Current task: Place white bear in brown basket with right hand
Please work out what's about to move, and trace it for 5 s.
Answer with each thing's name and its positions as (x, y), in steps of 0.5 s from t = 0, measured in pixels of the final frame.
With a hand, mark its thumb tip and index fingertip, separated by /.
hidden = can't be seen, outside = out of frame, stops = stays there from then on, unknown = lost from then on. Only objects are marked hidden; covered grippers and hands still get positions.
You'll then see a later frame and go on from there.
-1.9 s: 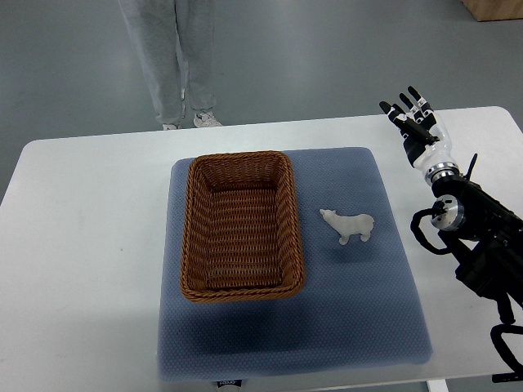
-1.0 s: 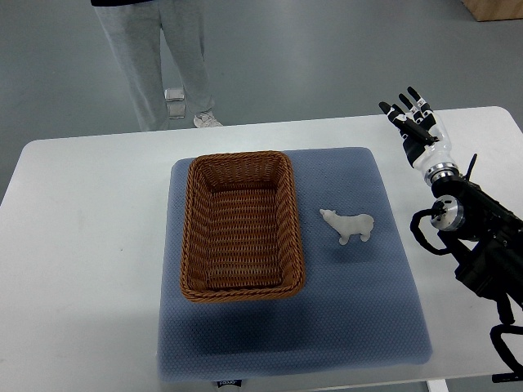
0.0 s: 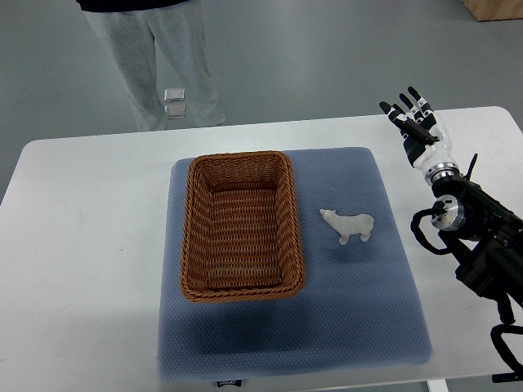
right robot hand: (382, 105)/(410, 88) (380, 98)/(408, 82) (383, 82)/(410, 61) (350, 107)/(366, 60) (352, 142)/(331, 85) (382, 177)/(332, 135) (393, 194)/(340, 158) (390, 217)/(338, 184) (381, 228)/(331, 194) (371, 235)/(324, 198) (363, 238)/(323, 204)

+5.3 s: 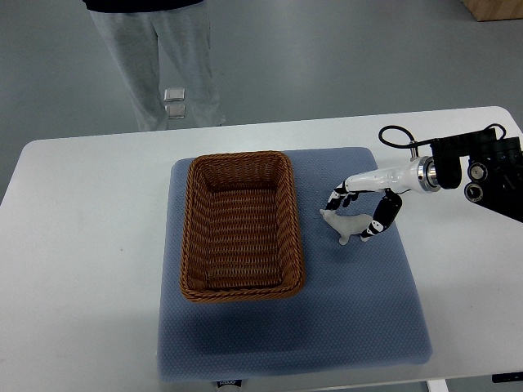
white toy bear: (348, 225) (348, 225) (350, 216) (348, 195) (296, 185) (238, 198) (228, 224) (234, 234) stops
right robot hand: (362, 237)/(328, 209) (356, 238)/(329, 212) (354, 227)/(334, 202) (352, 206)/(333, 181) (302, 197)/(280, 172) (247, 210)/(220, 188) (238, 235)/(211, 216) (244, 245)/(217, 226) (244, 247)/(213, 229) (243, 239)/(190, 205) (220, 141)/(197, 78)

